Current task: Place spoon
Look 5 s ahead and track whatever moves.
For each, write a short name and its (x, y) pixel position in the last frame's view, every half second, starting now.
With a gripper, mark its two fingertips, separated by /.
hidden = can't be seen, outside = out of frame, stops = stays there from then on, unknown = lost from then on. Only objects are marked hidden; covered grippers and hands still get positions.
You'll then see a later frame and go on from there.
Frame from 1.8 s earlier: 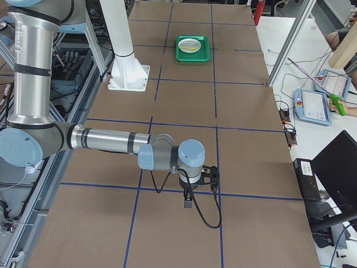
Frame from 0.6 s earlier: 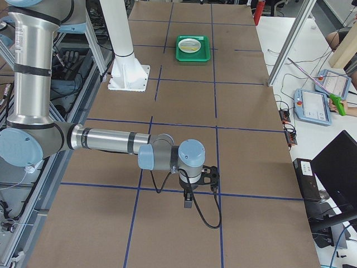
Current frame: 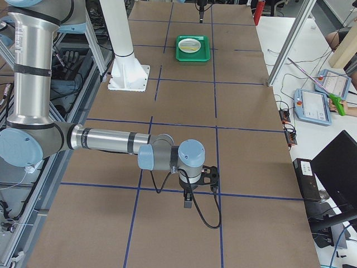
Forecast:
yellow plastic spoon: (190, 46) (190, 46) (190, 46) (190, 46) (190, 46) (190, 46) (190, 46) (192, 43) (195, 39) (197, 37) (194, 46)
right gripper: (201, 23)/(201, 21) (197, 34)/(197, 32) (193, 45)/(193, 42) (191, 48)/(191, 46) (191, 49)/(191, 47) (190, 49)/(190, 47) (190, 49)/(190, 47) (193, 45)/(193, 44) (195, 41)/(195, 40) (197, 38)/(197, 37) (195, 47)/(195, 45)

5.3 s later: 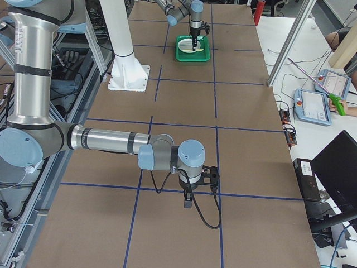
yellow plastic spoon: (193, 50) (190, 53) (189, 55) stops
right gripper: (194, 51)/(194, 50) (191, 54)/(191, 53) (190, 56)/(190, 54) (192, 52)/(192, 50) (196, 43)/(196, 42) (199, 35)/(199, 33) (203, 23)/(203, 21) (206, 8)/(206, 6) outside outside outside

